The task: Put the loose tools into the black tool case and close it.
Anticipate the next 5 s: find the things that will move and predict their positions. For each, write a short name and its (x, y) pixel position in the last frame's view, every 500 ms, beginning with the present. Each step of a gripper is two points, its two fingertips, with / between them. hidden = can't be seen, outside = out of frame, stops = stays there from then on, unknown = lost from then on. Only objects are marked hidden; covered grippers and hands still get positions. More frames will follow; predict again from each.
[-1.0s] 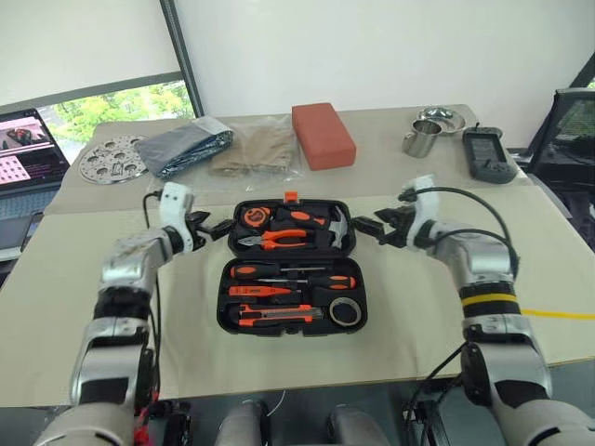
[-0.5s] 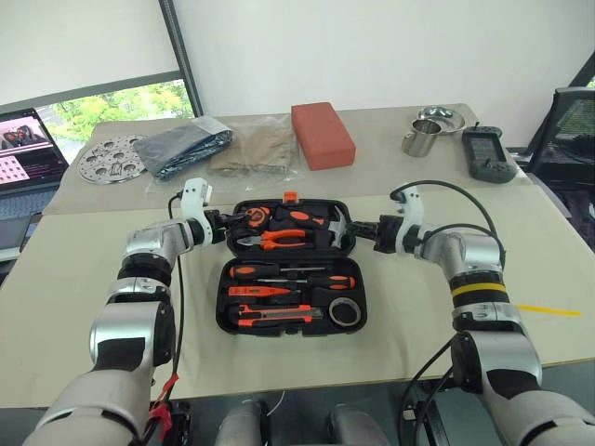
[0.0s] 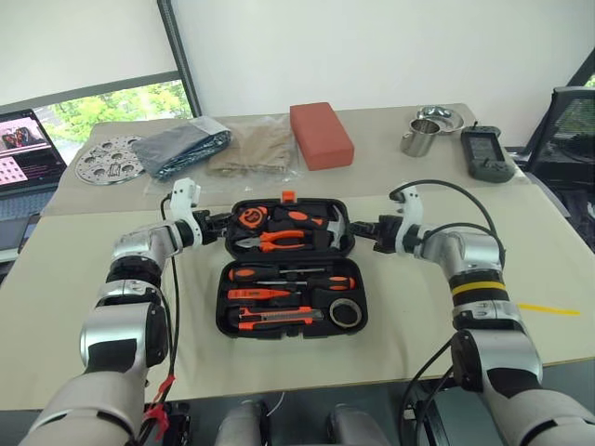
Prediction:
black tool case: (291, 267) (289, 248) (289, 256) (289, 265) (296, 259) (305, 245) (313, 230) (316, 224) stops
left gripper: (234, 216)/(232, 222) (229, 203)/(227, 214) (208, 227)/(213, 246) (187, 251)/(200, 278) (202, 246)/(221, 268) (224, 241)/(246, 262) (250, 222)/(269, 249) (280, 167)/(297, 197) (328, 214)/(314, 238) (321, 204)/(303, 245) (323, 205)/(304, 247)
right gripper: (350, 225)/(348, 230) (344, 211)/(343, 216) (370, 237)/(366, 258) (395, 264)/(389, 301) (377, 266)/(361, 295) (373, 252)/(350, 271) (395, 227)/(367, 241) (379, 224)/(354, 242) (363, 234)/(343, 255) (353, 236)/(341, 246) (355, 237)/(343, 247)

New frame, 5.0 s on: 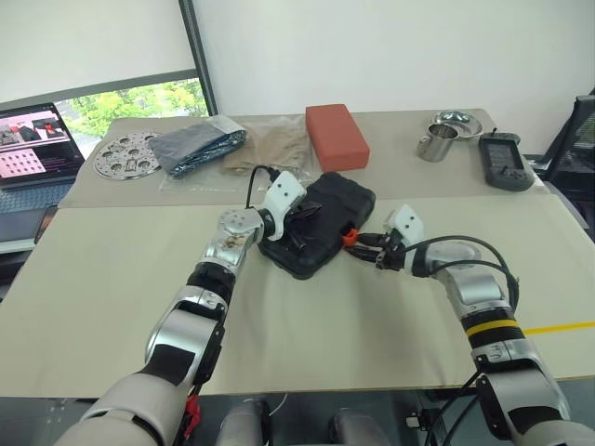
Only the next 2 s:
right gripper: (355, 237)/(343, 247) (357, 233)/(343, 249) (359, 233)/(349, 247) (352, 232)/(350, 235) (350, 224)/(349, 228)

